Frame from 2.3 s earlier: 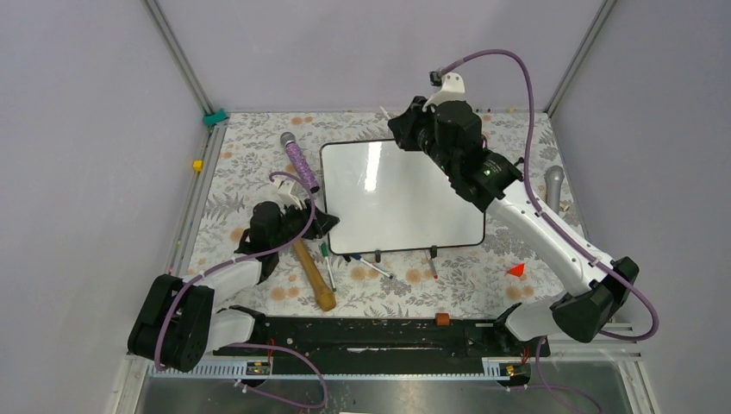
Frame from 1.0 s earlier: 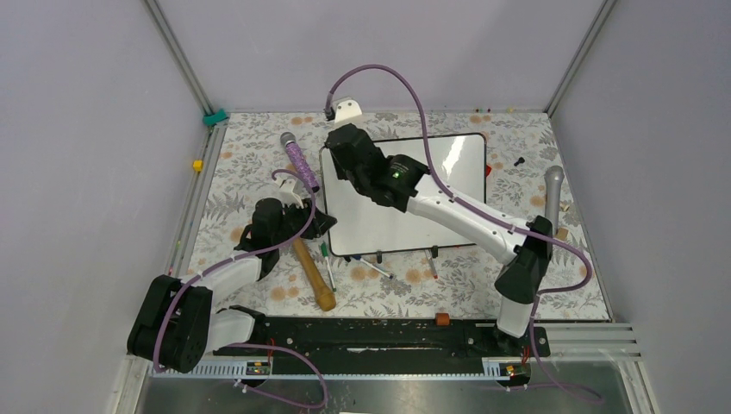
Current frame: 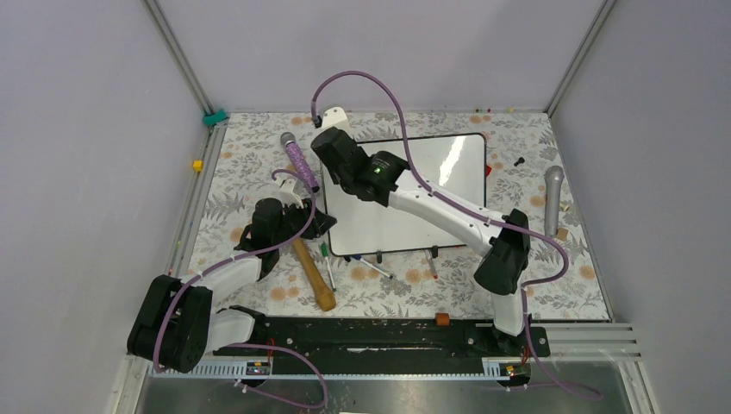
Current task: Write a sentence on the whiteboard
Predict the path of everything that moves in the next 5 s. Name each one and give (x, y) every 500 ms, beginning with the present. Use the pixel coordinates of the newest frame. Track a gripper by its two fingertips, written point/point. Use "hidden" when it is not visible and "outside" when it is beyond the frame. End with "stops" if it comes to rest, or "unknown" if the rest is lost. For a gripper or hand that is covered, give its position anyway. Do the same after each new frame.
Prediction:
robot's right gripper: (340, 163)/(342, 162) (340, 164)/(342, 163) (343, 167)/(345, 166) (343, 177)/(345, 176) (353, 174)/(355, 173) (344, 169)/(346, 168) (345, 168)/(347, 167) (344, 171)/(346, 170) (347, 168)/(349, 167) (354, 168)/(356, 167) (358, 157)/(360, 156)

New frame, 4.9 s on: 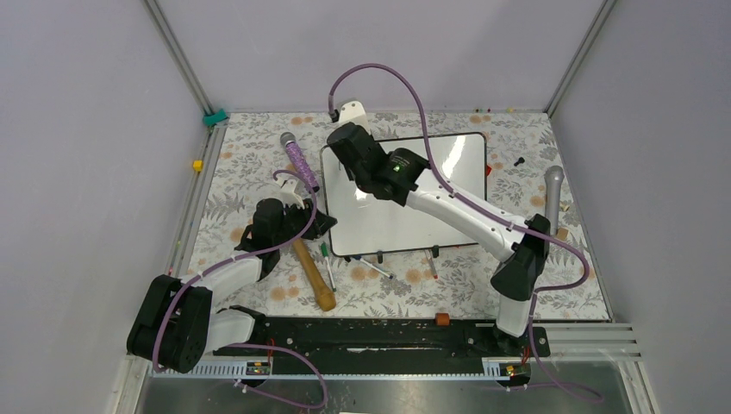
robot's right gripper: (357, 157)/(360, 156) (353, 156)/(356, 155) (353, 160)/(355, 159) (353, 161)/(355, 160) (353, 171)/(355, 170) (355, 176)/(357, 175) (370, 172)/(373, 171) (380, 181)/(382, 181) (383, 188)/(385, 187) (372, 172)/(374, 171) (374, 171)/(376, 170)

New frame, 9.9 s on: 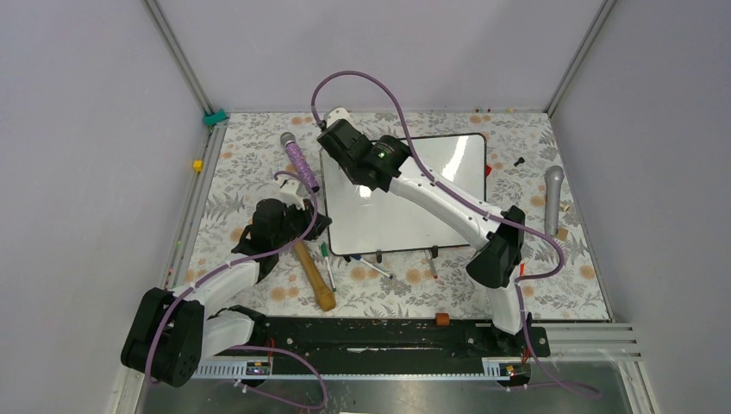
robot's left gripper: (329, 219)/(330, 220) (329, 219)/(330, 220) (328, 219)/(330, 220) (328, 219)/(330, 220) (328, 219)/(329, 219) (327, 219)/(329, 219) (318, 216)/(337, 219) (306, 210)/(332, 213) (288, 203)/(316, 199) (309, 183)/(334, 191) (310, 191)/(330, 192)
robot's right gripper: (362, 166)/(364, 165) (360, 170)/(362, 168) (363, 167)/(365, 166) (365, 167)/(367, 165) (369, 172)/(371, 170) (374, 166)/(376, 165) (386, 169)/(388, 168) (392, 168)/(394, 167) (397, 167)/(400, 166) (393, 168)/(396, 167) (390, 168)/(392, 167)

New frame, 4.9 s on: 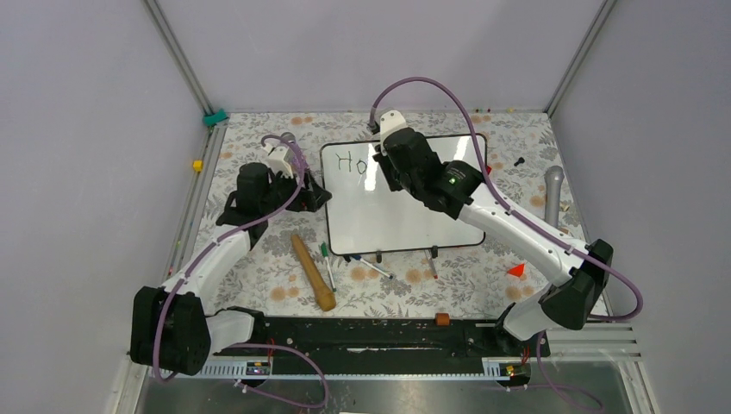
robot's left gripper: (310, 191)/(331, 194) (317, 205)/(334, 206) (323, 206)/(336, 210) (326, 208)/(334, 211) (329, 208)/(337, 210) (339, 206)/(344, 207) stops

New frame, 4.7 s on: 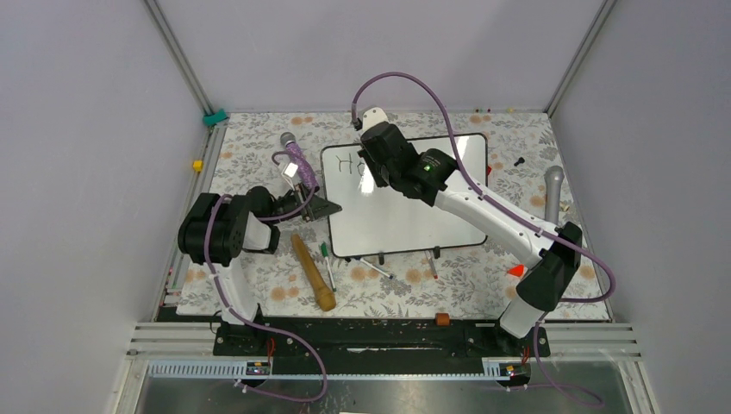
black-framed whiteboard: (405, 194) (407, 194) (409, 194) (411, 193) (415, 189) (413, 191) (414, 192) (419, 196) (423, 199) (421, 196) (413, 190)
robot's left gripper: (339, 206)/(341, 206) (341, 203)/(341, 203) (342, 202)/(342, 202) (345, 203)/(345, 203) (347, 189)/(347, 189) (348, 180)/(345, 190) (344, 175)/(344, 187) (344, 193)/(344, 194) stops
robot's right gripper: (379, 167)/(382, 166) (380, 168)/(382, 167) (384, 168)/(386, 167) (387, 168)/(390, 167) (389, 167)/(391, 166) stops

